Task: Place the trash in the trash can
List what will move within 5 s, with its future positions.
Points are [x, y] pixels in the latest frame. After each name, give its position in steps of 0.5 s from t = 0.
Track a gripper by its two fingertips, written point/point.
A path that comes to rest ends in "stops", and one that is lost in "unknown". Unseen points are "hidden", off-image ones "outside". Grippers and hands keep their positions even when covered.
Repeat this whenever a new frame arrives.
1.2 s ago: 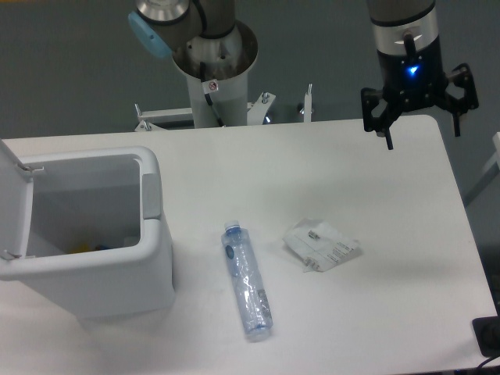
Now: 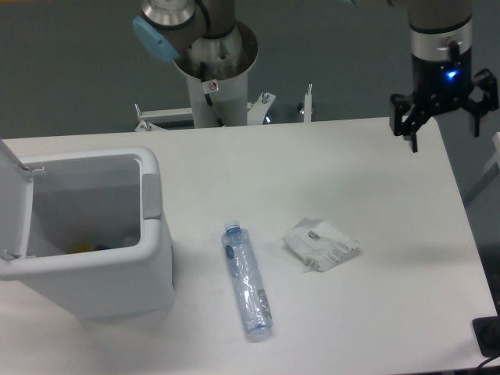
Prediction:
white plastic wrapper: [321, 245] [321, 245] [321, 245] [321, 245] [322, 247] [324, 250] [270, 250] [140, 217] [108, 221] [106, 242] [105, 247]
gripper: [468, 135]/[412, 149] [453, 158]/[401, 170] [363, 212]/[327, 189] [318, 240]/[294, 209] [311, 228]/[309, 225] [330, 226]/[330, 226] [285, 219]/[285, 219] [156, 173]/[156, 173] [57, 155]/[48, 151] [92, 148]/[29, 122] [298, 203]/[237, 200]

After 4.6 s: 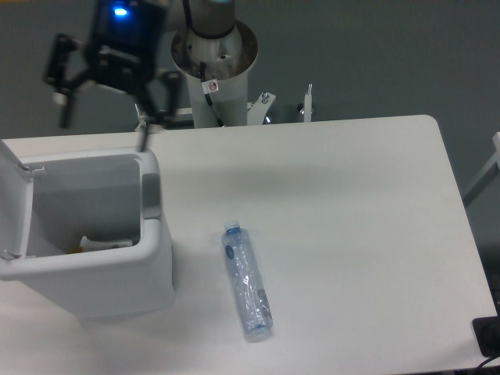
clear plastic bottle: [247, 281] [247, 281] [247, 281] [247, 281] [247, 281] [249, 281] [253, 279] [253, 275] [240, 263] [153, 243] [70, 228]
gripper: [114, 148]/[49, 124] [324, 220]/[267, 222] [326, 284]/[278, 292] [287, 307]/[242, 311] [273, 309]/[230, 312] [270, 311]/[240, 314] [271, 311]/[244, 314] [291, 323]/[258, 326] [297, 302]/[250, 308] [144, 273]/[89, 268] [74, 251]/outside

